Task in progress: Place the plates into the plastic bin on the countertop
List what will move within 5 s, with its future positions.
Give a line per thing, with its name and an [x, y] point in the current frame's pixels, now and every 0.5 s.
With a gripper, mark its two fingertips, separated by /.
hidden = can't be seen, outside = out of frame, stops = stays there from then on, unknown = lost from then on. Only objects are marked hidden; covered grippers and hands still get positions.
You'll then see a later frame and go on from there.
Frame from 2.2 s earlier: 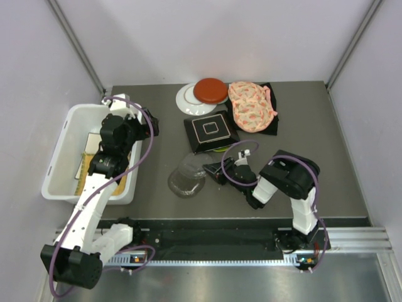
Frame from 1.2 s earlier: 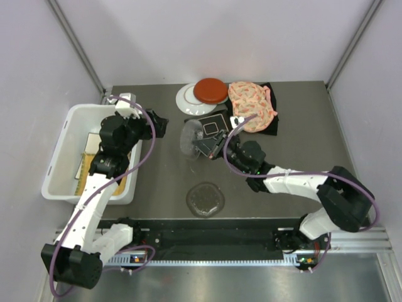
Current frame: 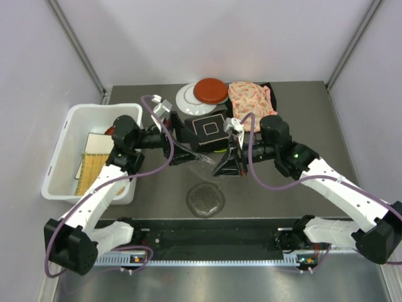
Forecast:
clear glass plate: [205, 168] [205, 169] [208, 172] [211, 162] [166, 139] hidden [104, 162] [104, 163] stops
robot's left gripper: [202, 140]/[201, 156] [207, 158]/[203, 171] [205, 173]/[205, 174] [209, 166]/[208, 166] [183, 128]/[184, 129] [117, 119]/[118, 118] [118, 127]/[119, 127] [116, 131]/[122, 131] [108, 133]/[128, 130] [110, 120]/[132, 113] [118, 122]/[139, 116]
robot's right gripper: [213, 173]/[213, 173] [214, 174]/[214, 174] [214, 178]/[214, 177] [216, 170]/[220, 154] [239, 152]/[252, 143] [240, 157]/[253, 149] [237, 165]/[249, 158] [239, 167]/[250, 159] [239, 167]/[250, 159] [227, 185]/[238, 173] [202, 212]/[211, 192]

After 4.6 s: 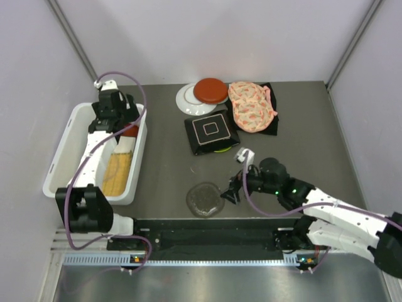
robot's left gripper: [112, 120]/[133, 113] [119, 123]/[140, 116] [121, 121]/[142, 115] [122, 121]/[143, 114] [123, 120]/[144, 113] [125, 120]/[145, 114] [126, 120]/[147, 114] [166, 125]/[186, 125] [187, 174]/[203, 174] [185, 192]/[197, 191] [193, 192]/[201, 191]
robot's right gripper: [220, 195]/[231, 180] [200, 216]/[210, 195] [200, 221]/[206, 200] [198, 219]/[202, 203] [199, 213]/[201, 206] [194, 210]/[204, 191] [194, 220]/[203, 200] [204, 192]/[219, 178] [223, 199]/[236, 196] [220, 200]/[231, 201] [213, 198]/[221, 200]

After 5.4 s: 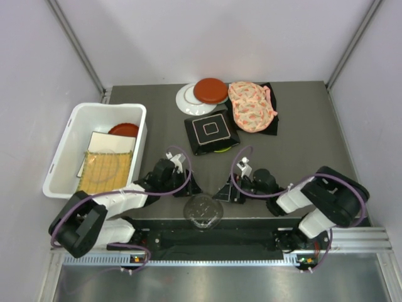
smoky glass plate: [203, 211] [203, 211] [203, 211] [203, 211] [201, 207] [205, 198] [207, 177] [210, 171] [215, 171] [219, 172] [203, 148]
robot's left gripper: [193, 192]/[202, 191] [187, 190]/[200, 190] [187, 190]/[200, 190] [186, 196]/[198, 196] [186, 199]/[198, 198] [187, 188]/[201, 187] [193, 159]/[210, 157] [202, 170]/[216, 167] [208, 175]/[213, 173] [210, 177]/[211, 177] [200, 153]/[200, 153]
robot's right gripper: [212, 197]/[221, 199] [219, 208]/[231, 210] [214, 218]/[226, 222] [206, 218]/[217, 222] [200, 204]/[209, 206] [206, 195]/[207, 195] [205, 181]/[206, 181] [211, 182]/[211, 182] [214, 184]/[215, 182] [209, 190]/[217, 172] [216, 167]/[234, 151]

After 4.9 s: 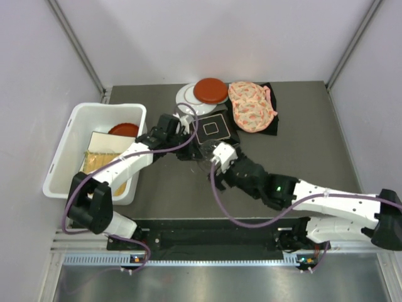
smoky glass plate: [212, 155] [161, 115] [137, 111] [124, 120] [118, 127] [120, 131] [120, 131] [120, 131] hidden hidden hidden
robot's left gripper: [203, 159]/[204, 159] [154, 117]/[155, 117] [114, 117]/[114, 117] [107, 129]/[107, 128] [110, 138]/[110, 137] [106, 147]/[115, 135] [98, 147]/[110, 131] [130, 127]/[148, 120] [131, 122]/[151, 117] [133, 123]/[153, 118] [137, 125]/[156, 120]
robot's right gripper: [212, 175]/[227, 157] [255, 140]/[274, 141] [260, 136]/[276, 141] [255, 137]/[270, 141] [254, 137]/[270, 141] [254, 137]/[269, 140] [252, 137]/[267, 141] [242, 143]/[253, 149] [232, 140]/[240, 147] [230, 136]/[236, 142] [224, 133]/[231, 138]

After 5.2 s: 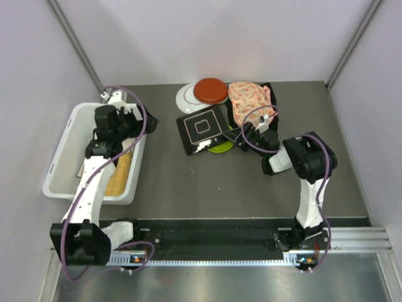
black square plate: [203, 129] [199, 128] [195, 128] [192, 128] [189, 127] [187, 127] [186, 129] [186, 129] [186, 131] [187, 135] [183, 137]
lime green plate: [219, 138] [219, 138] [219, 138] [219, 138] [219, 138] [219, 138] [219, 138] [219, 138] [219, 138] [220, 139] [225, 156]
robot's left gripper: [139, 125]/[157, 120] [142, 125]/[160, 120] [149, 127]/[166, 122] [171, 135]/[188, 134] [183, 145]/[201, 149] [185, 141]/[204, 148] [184, 143]/[202, 151] [187, 144]/[193, 147] [185, 142]/[193, 147] [190, 145]/[193, 146] [195, 141]/[195, 141]
robot's right gripper: [223, 133]/[229, 139] [220, 131]/[225, 136] [219, 135]/[220, 136] [218, 131]/[218, 131] [214, 130]/[214, 131] [207, 135]/[207, 136] [206, 136]/[206, 136] [204, 134]/[204, 134] [203, 132]/[204, 133] [216, 117]/[221, 122] [229, 123]/[235, 127]

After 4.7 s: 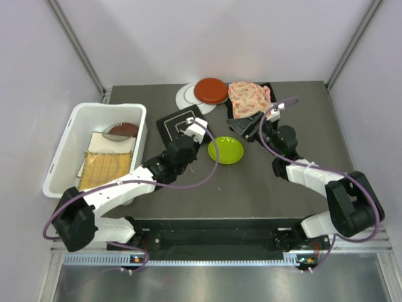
black square plate: [184, 129] [183, 141] stops
lime green plate: [225, 150] [224, 159] [225, 159] [225, 159] [221, 160] [219, 157] [215, 156] [179, 127] [143, 103] [118, 113] [119, 125]
robot's left gripper: [194, 140]/[194, 140] [191, 140]/[191, 140] [178, 139]/[198, 142] [181, 145]/[198, 144] [185, 146]/[201, 144] [190, 154]/[204, 150] [200, 157]/[206, 155] [203, 152]/[203, 152] [124, 106]/[124, 106] [107, 122]/[107, 121] [108, 131]/[108, 131]
robot's right gripper: [227, 120]/[232, 125] [228, 128]/[235, 132] [234, 139]/[244, 145] [231, 148]/[240, 153] [234, 155]/[235, 155] [232, 154]/[232, 154] [228, 151]/[228, 151] [225, 147]/[234, 150] [235, 137]/[248, 139] [245, 133]/[262, 135] [247, 136]/[264, 138]

